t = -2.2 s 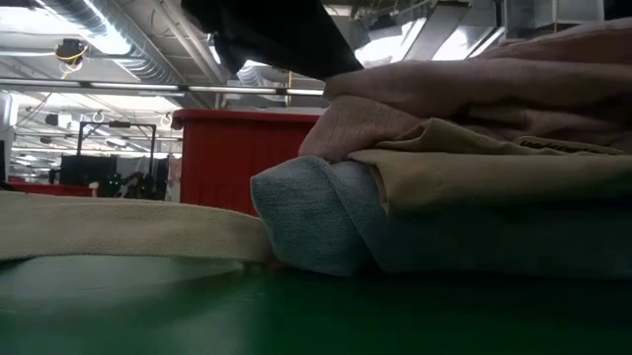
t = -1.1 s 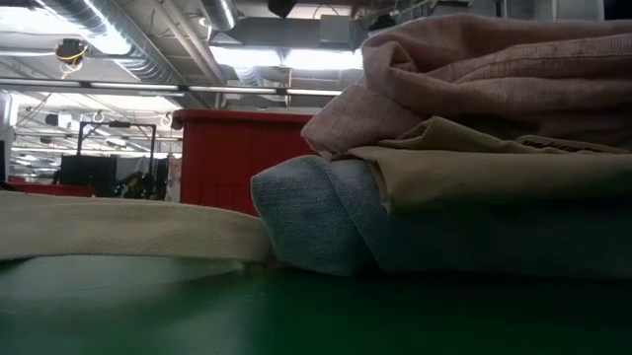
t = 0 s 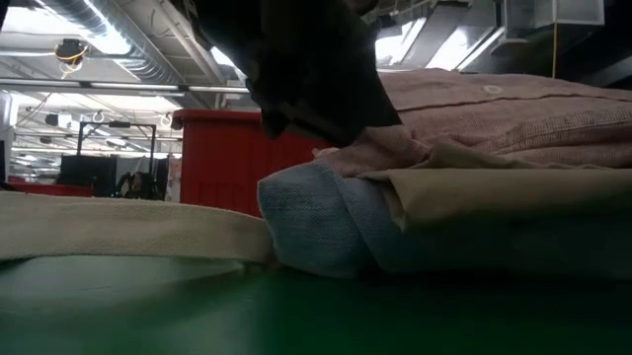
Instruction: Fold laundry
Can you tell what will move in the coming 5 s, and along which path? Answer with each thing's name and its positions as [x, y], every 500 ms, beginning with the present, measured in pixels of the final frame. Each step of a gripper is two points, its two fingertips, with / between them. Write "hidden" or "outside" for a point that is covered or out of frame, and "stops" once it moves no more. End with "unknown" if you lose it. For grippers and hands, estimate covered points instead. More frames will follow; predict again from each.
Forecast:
pink woven shirt: [488, 122] [488, 120] [488, 107] [486, 106] [484, 101] [479, 106] [476, 108] [476, 108] [477, 107] [478, 105] [479, 102]
robot's left gripper: [403, 180]/[404, 180] [402, 136]/[403, 135] [444, 68]/[444, 68] outside [424, 116]/[425, 116] [373, 195]/[373, 195] [378, 192]/[378, 192] [379, 192]/[379, 192] [394, 171]/[403, 168] [418, 45]/[427, 39] outside
robot's right gripper: outside outside outside outside [590, 104]/[570, 90] [580, 187]/[563, 170] [581, 189]/[564, 172] [581, 189]/[564, 172] [582, 190]/[565, 173] [577, 132]/[560, 121] [544, 10]/[530, 15]

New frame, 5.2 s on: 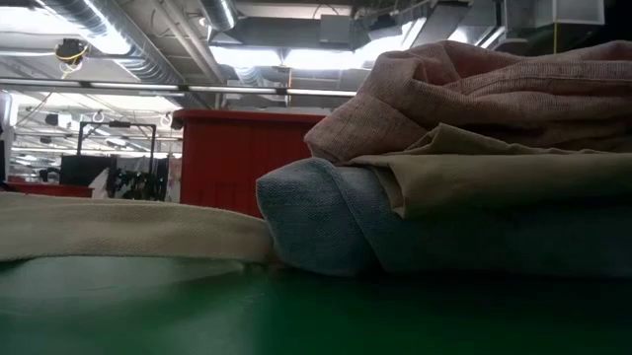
robot's left gripper: outside outside outside outside outside outside outside [95, 12]/[95, 12] [94, 11]/[94, 11] [105, 22]/[105, 22] outside

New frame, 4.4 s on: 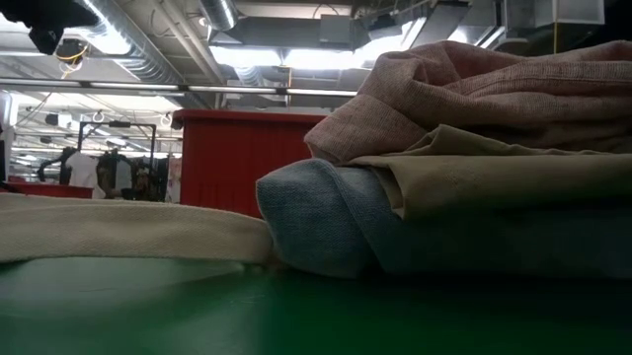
robot's left gripper: [99, 17]/[99, 17] outside outside [293, 25]/[293, 25] [318, 113]/[318, 113] [313, 134]/[313, 134] [311, 135]/[311, 135] [310, 106]/[310, 106] [253, 38]/[253, 38] outside outside
robot's right gripper: outside outside outside outside outside outside outside outside outside [515, 29]/[515, 30] [538, 26]/[538, 26]

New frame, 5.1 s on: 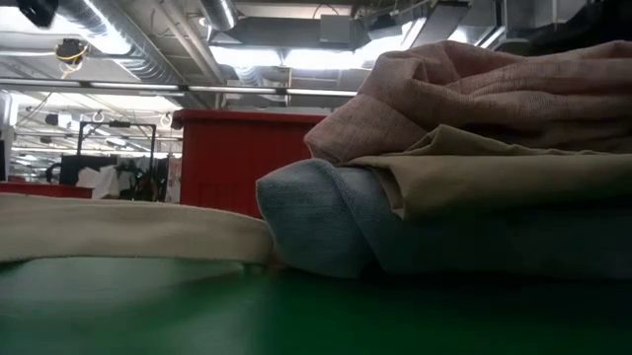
robot's left gripper: outside outside [155, 67]/[155, 67] [158, 74]/[158, 74] [158, 74]/[158, 74] [128, 48]/[128, 48] [159, 75]/[159, 75] [164, 77]/[164, 77] [172, 89]/[172, 89] [177, 113]/[177, 113] [178, 98]/[178, 98]
robot's right gripper: [536, 34]/[536, 35] [508, 71]/[508, 72] [503, 107]/[504, 108] stops

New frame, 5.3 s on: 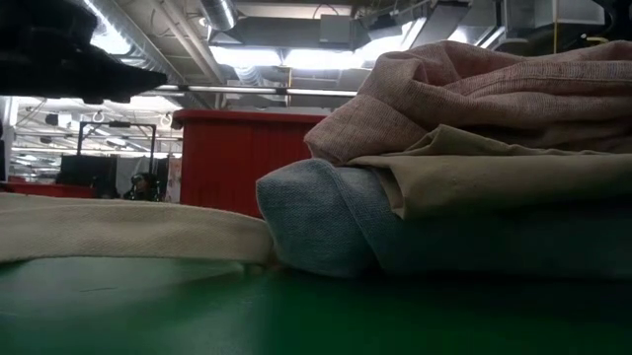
robot's right gripper: [506, 110]/[506, 110] [506, 110]/[506, 110] [503, 106]/[504, 106] [503, 106]/[504, 106] [498, 86]/[497, 87] [504, 88]/[503, 88] stops

